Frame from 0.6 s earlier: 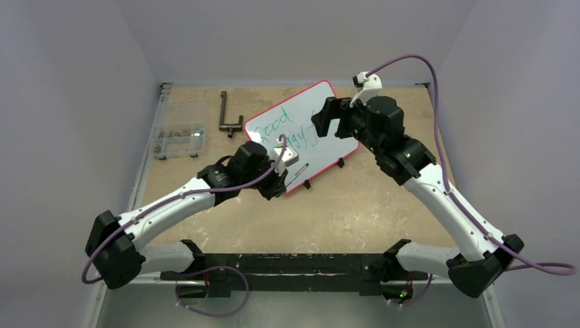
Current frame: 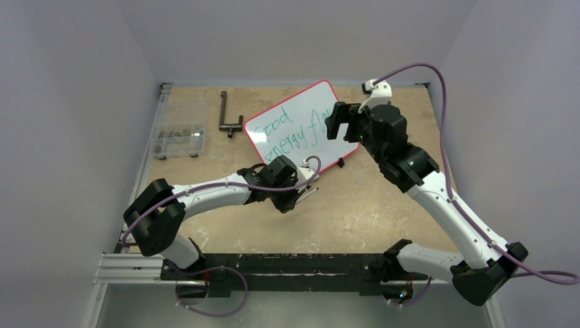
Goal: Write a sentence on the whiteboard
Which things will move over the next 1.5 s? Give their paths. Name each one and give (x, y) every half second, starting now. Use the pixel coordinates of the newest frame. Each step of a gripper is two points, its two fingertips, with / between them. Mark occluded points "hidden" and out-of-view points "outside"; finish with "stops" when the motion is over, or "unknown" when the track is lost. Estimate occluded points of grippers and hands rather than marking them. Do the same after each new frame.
green-capped marker: (302, 199) (305, 214) stops
robot's left gripper: (291, 204)/(293, 206) (286, 192)/(299, 215) (265, 147)/(288, 170) (210, 141)/(240, 154)
robot's right gripper: (327, 119)/(358, 116) (326, 120)/(356, 117) (320, 131)/(347, 126) (321, 154)/(345, 147)

